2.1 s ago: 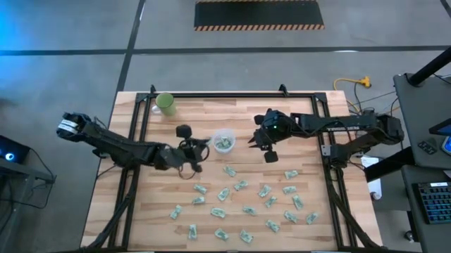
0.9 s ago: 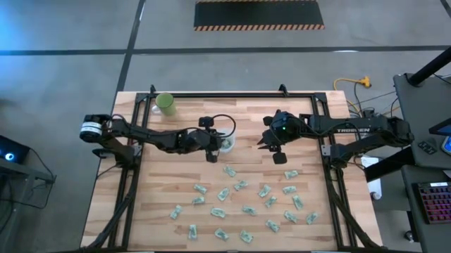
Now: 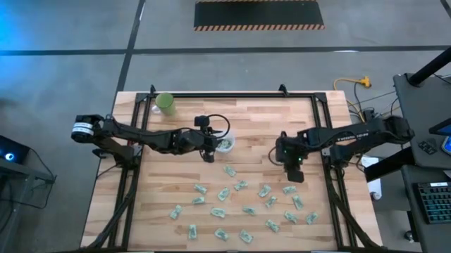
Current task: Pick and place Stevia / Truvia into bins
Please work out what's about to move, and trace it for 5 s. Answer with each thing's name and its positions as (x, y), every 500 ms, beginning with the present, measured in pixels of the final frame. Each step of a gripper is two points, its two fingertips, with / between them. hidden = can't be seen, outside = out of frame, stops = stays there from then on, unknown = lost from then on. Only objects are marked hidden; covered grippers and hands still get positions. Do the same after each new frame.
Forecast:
green sweetener packet: hidden hidden hidden hidden hidden (265, 161) (246, 146) (232, 140) (225, 139) (223, 140) (223, 142)
robot's left gripper: (222, 132)/(223, 138) (221, 132)/(222, 138) (221, 132)/(222, 138) (221, 132)/(222, 138) (221, 132)/(222, 138) (221, 132)/(222, 138) (221, 132)/(222, 138) (207, 126)/(208, 131) (199, 148)/(200, 154) (198, 169)/(198, 175) (198, 182)/(197, 188)
robot's right gripper: (286, 173)/(285, 170) (290, 175)/(290, 173) (290, 174)/(290, 172) (290, 175)/(290, 172) (284, 173)/(284, 173) (264, 169)/(264, 169) (246, 144)/(246, 144) (235, 138)/(235, 138) (225, 137)/(225, 137) (223, 137)/(224, 133) (229, 149)/(229, 145)

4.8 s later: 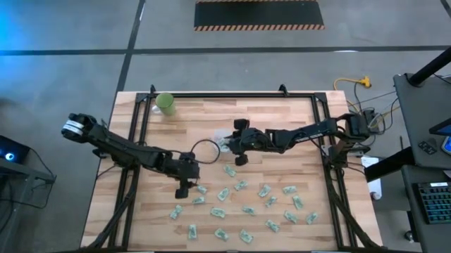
green sweetener packet: (200, 188) (200, 188) (200, 188) (202, 182) (208, 152) (215, 138) (219, 133) (220, 131) (220, 131) (222, 137) (223, 143)
green sweetener packet: (264, 190) (264, 190) (264, 190) (264, 190) (264, 190) (264, 190) (264, 190) (264, 190) (263, 188) (251, 173) (235, 154)
robot's left gripper: (199, 179)/(198, 185) (197, 183)/(196, 189) (197, 185)/(197, 186) (200, 180)/(200, 180) (204, 145)/(204, 145) (214, 133)/(214, 133) (216, 131)/(217, 136) (216, 129)/(218, 137) (216, 129)/(218, 137) (215, 128)/(218, 136) (207, 127)/(209, 135)
robot's right gripper: (225, 143)/(225, 139) (235, 150)/(234, 147) (254, 164)/(253, 161) (265, 181)/(264, 179) (265, 186)/(264, 183) (265, 187)/(264, 184) (266, 189)/(265, 185) (265, 193)/(263, 187) (264, 187)/(264, 187) (252, 175)/(252, 175) (235, 146)/(235, 146)

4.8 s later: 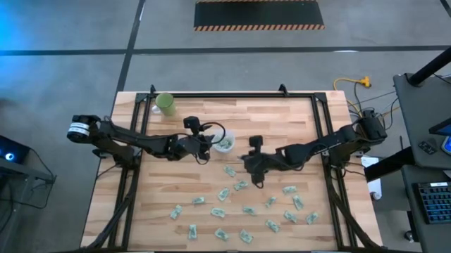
green sweetener packet: (239, 160) (229, 144) (224, 138) stops
green sweetener packet: (198, 200) (198, 200) (198, 200) (198, 200) (198, 200) (198, 200) (198, 200) (200, 193) (211, 156) (221, 139) (222, 140)
robot's left gripper: (211, 126)/(213, 134) (205, 142)/(206, 151) (204, 177)/(203, 186) (202, 184)/(201, 192) (200, 189)/(198, 198) (201, 195)/(200, 204) (200, 197)/(200, 201) (200, 195)/(200, 195) (209, 152)/(209, 152) (218, 135)/(218, 135) (219, 133)/(219, 138)
robot's right gripper: (241, 156)/(241, 156) (232, 138)/(232, 138) (226, 141)/(226, 141) (226, 141)/(226, 139) (228, 145)/(227, 139) (234, 150)/(233, 145) (242, 152)/(241, 148) (255, 178)/(253, 175) (252, 183)/(251, 180) (245, 179)/(244, 176) (239, 178)/(238, 175)

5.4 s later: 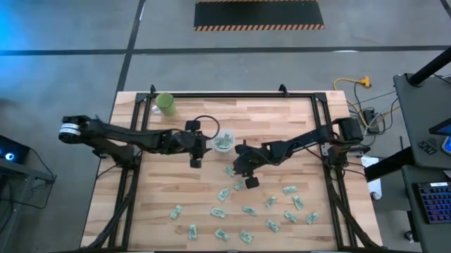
green sweetener packet: (230, 171) (230, 171) (230, 171) (230, 171) (229, 169) (227, 158) (225, 147) (224, 141) stops
robot's left gripper: (211, 139)/(211, 147) (200, 137)/(201, 145) (199, 136)/(201, 145) (200, 136)/(201, 145) (199, 136)/(200, 145) (199, 137)/(200, 145) (199, 137)/(200, 146) (199, 140)/(200, 149) (192, 183)/(191, 191) (184, 205)/(186, 213) (177, 207)/(180, 215)
robot's right gripper: (234, 173)/(233, 170) (233, 172)/(233, 168) (235, 174)/(234, 167) (233, 176)/(232, 170) (233, 172)/(233, 172) (230, 158)/(230, 158) (230, 137)/(230, 137) (230, 142)/(230, 135) (243, 158)/(242, 151) (246, 159)/(245, 154) (246, 163)/(245, 159)

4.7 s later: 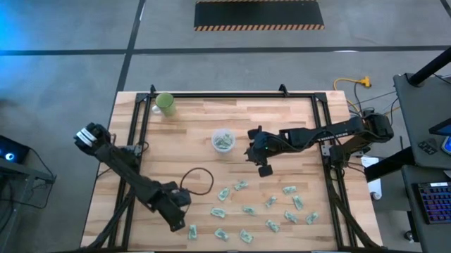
green sweetener packet: hidden hidden hidden hidden hidden (217, 154) (225, 144) stops
robot's left gripper: (182, 207)/(184, 215) (177, 206)/(179, 214) (177, 204)/(179, 212) (179, 206)/(179, 207) (196, 179)/(197, 180) (216, 143)/(216, 144) (224, 142)/(224, 142) (224, 139)/(224, 145) (215, 150)/(215, 159) (208, 156)/(208, 165) (207, 156)/(207, 166)
robot's right gripper: (246, 160)/(245, 155) (246, 163)/(245, 159) (246, 162)/(245, 159) (246, 162)/(245, 159) (246, 162)/(245, 159) (246, 162)/(245, 159) (247, 162)/(246, 160) (247, 163)/(246, 160) (248, 180)/(247, 177) (246, 183)/(244, 178) (244, 186)/(241, 180)

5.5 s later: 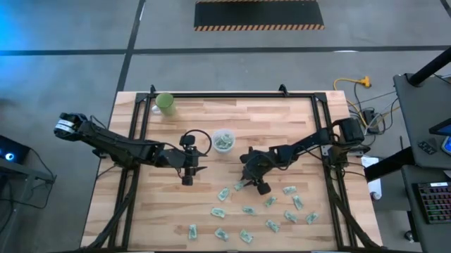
green sweetener packet: (240, 185) (240, 184) (235, 170) (226, 147) (222, 138) stops
robot's left gripper: (207, 156)/(207, 166) (207, 156)/(207, 166) (206, 156)/(206, 166) (206, 156)/(206, 165) (206, 156)/(206, 165) (206, 156)/(206, 166) (206, 156)/(206, 166) (212, 175)/(210, 184) (222, 191)/(219, 200) stops
robot's right gripper: (244, 186)/(241, 181) (242, 183)/(242, 183) (240, 173)/(240, 173) (229, 140)/(229, 140) (223, 135)/(223, 135) (226, 137)/(226, 135) (230, 130)/(231, 124) (245, 149)/(244, 144) (259, 157)/(258, 152) stops

